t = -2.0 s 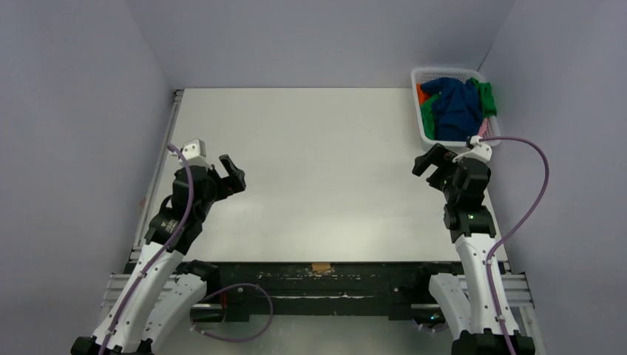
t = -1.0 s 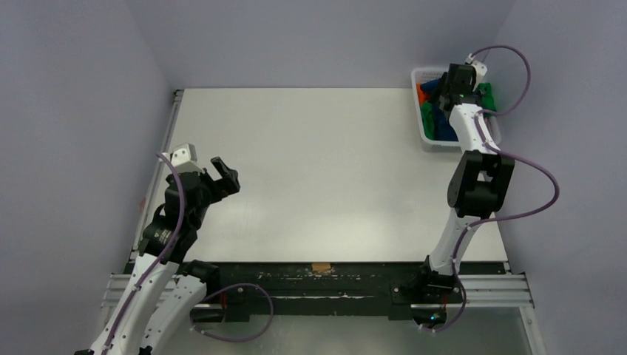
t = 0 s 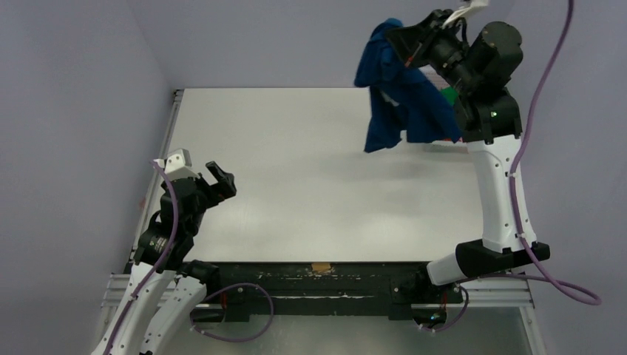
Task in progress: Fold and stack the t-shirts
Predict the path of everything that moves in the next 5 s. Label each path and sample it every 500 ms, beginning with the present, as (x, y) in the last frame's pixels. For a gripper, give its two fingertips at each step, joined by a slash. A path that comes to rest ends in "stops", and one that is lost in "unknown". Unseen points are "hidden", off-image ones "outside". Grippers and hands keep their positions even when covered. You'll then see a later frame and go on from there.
dark blue t-shirt with cartoon print: (403, 94) (324, 182) (326, 190) (326, 190) (324, 188) (315, 180) (309, 196) stops
robot's left gripper: (203, 186)/(230, 175) (208, 202)/(233, 187) (235, 204)/(259, 192) (262, 179)/(271, 176) (267, 168)/(267, 168) (211, 164)/(211, 164) (217, 133)/(217, 133) (226, 150)/(254, 140) (251, 241)/(278, 239) (277, 264)/(301, 271) (280, 261)/(280, 261)
robot's right gripper: (395, 31)/(395, 30) (376, 138)/(386, 138) (385, 174)/(409, 182) (375, 188)/(393, 194) (384, 180)/(384, 180) (410, 153)/(410, 153) (403, 161)/(403, 161) (384, 167)/(410, 178) (395, 194)/(419, 208) stops

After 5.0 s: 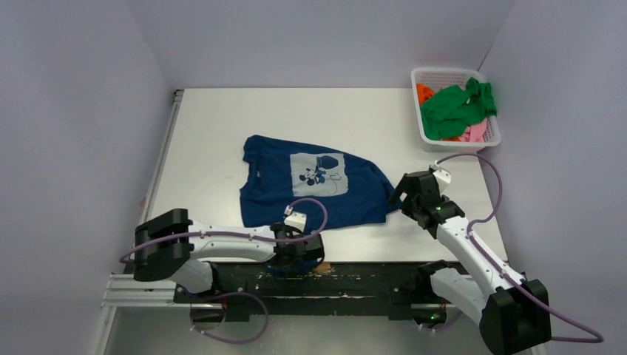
dark blue t-shirt with cartoon print: (309, 197) (309, 185) (306, 184) (306, 177) (308, 194) (309, 200) stops
robot's left gripper: (281, 263)/(281, 263) (243, 204)/(243, 204) (212, 187)/(212, 187) (193, 174)/(193, 174) (184, 173)/(184, 173) (219, 192)/(219, 192) (221, 199)/(221, 199) (222, 200)/(222, 200) (223, 200)/(223, 200) (223, 200)/(223, 200) (211, 195)/(211, 195)
robot's right gripper: (394, 198)/(417, 213) (386, 204)/(403, 214) (384, 200)/(385, 200) (402, 172)/(402, 172) (414, 165)/(414, 165) (390, 184)/(405, 189) (389, 217)/(401, 221) (385, 213)/(395, 216) (384, 216)/(392, 220) (384, 221)/(388, 223) (395, 206)/(395, 206)

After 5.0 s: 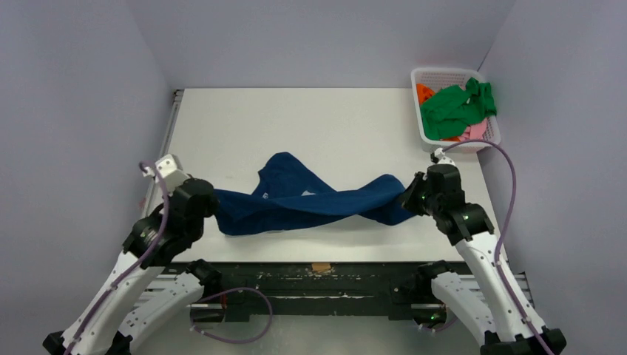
dark blue t-shirt with cartoon print: (305, 200) (313, 190) (299, 100) (270, 89) (293, 146) (297, 157) stops
robot's left gripper: (205, 190)/(205, 190) (171, 156)/(171, 156) outside (177, 78)/(177, 78) (238, 212)/(238, 212) (213, 246)/(241, 230) (230, 208)/(252, 190) (235, 209)/(256, 192) (236, 209)/(257, 192) (236, 206)/(257, 189) (235, 203)/(257, 187)
robot's right gripper: (399, 198)/(399, 198) (409, 160)/(409, 160) (415, 9)/(415, 9) (407, 84)/(407, 84) (391, 189)/(399, 195) (391, 182)/(415, 193) (299, 219)/(315, 215) (261, 222)/(268, 219) (265, 226)/(274, 221) (264, 220)/(271, 216) (280, 224)/(280, 224)

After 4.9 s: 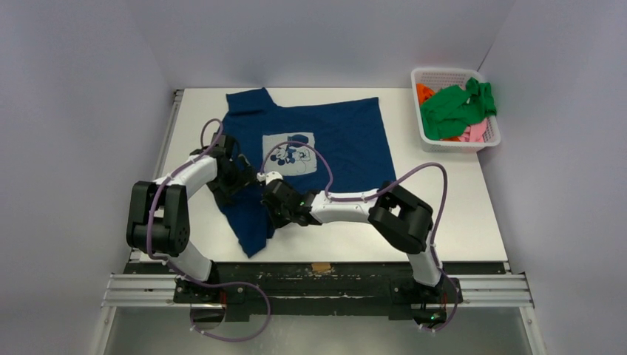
dark blue t-shirt with cartoon print: (297, 158) (299, 166) (299, 167) (299, 167) (298, 168) (297, 170) (295, 173) (295, 174) (295, 174) (308, 184) (307, 177)
robot's left gripper: (236, 204)/(257, 187) (232, 206)/(254, 190) (246, 238)/(274, 233) (262, 265)/(280, 266) (258, 265)/(258, 265) (242, 265)/(242, 265) (237, 266)/(237, 266) (240, 266)/(240, 266) (240, 268)/(240, 268) (245, 269)/(245, 269) (262, 204)/(262, 204)
robot's right gripper: (273, 220)/(273, 220) (295, 241)/(316, 230) (352, 190)/(379, 196) (373, 177)/(398, 187) (385, 176)/(405, 187) (397, 194)/(408, 200) (401, 220)/(408, 225) (395, 216)/(402, 221) (397, 212)/(397, 212) (405, 231)/(405, 231) (394, 188)/(394, 188)

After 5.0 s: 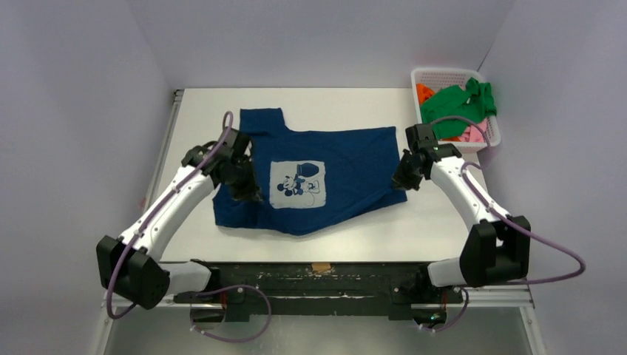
dark blue t-shirt with cartoon print: (307, 177) (307, 167) (307, 166) (307, 166) (312, 173) (315, 180) (313, 188) (312, 196) stops
robot's left gripper: (261, 200)/(261, 200) (243, 163)/(243, 163) (225, 157)/(250, 145) (242, 192)/(264, 178) (239, 225)/(262, 209) (225, 211)/(246, 194) (237, 206)/(237, 206) (235, 235)/(235, 235) (219, 196)/(242, 181) (251, 123)/(273, 111) (261, 133)/(280, 121)
robot's right gripper: (394, 186)/(394, 186) (397, 170)/(397, 170) (391, 151)/(406, 159) (368, 176)/(382, 181) (374, 197)/(388, 202) (377, 205)/(392, 211) (379, 206)/(394, 212) (385, 216)/(401, 222) (384, 189)/(408, 200) (386, 162)/(409, 175) (384, 165)/(407, 177)

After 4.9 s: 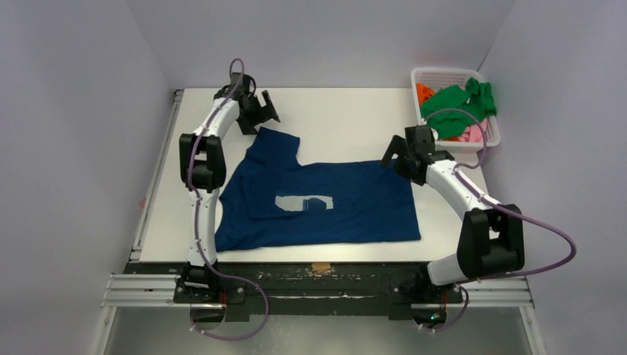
dark blue t-shirt with cartoon print: (311, 200) (312, 201) (312, 201) (312, 201) (312, 201) (312, 203) (315, 209) stops
robot's left gripper: (260, 132)/(279, 121) (272, 142)/(289, 137) (271, 145)/(271, 145) (275, 139)/(275, 139) (271, 145)/(271, 145) (270, 160)/(270, 160) (260, 186)/(260, 186) (249, 214)/(249, 214) (237, 241)/(268, 242) (248, 204)/(276, 198) (259, 210)/(285, 206)
robot's right gripper: (384, 165)/(407, 177) (385, 165)/(407, 176) (385, 166)/(406, 177) (391, 147)/(409, 156) (402, 160)/(404, 161) (402, 159)/(402, 159) (406, 177)/(406, 177) (410, 180)/(411, 180) (405, 195)/(427, 205) (399, 189)/(425, 200) (398, 190)/(425, 200)

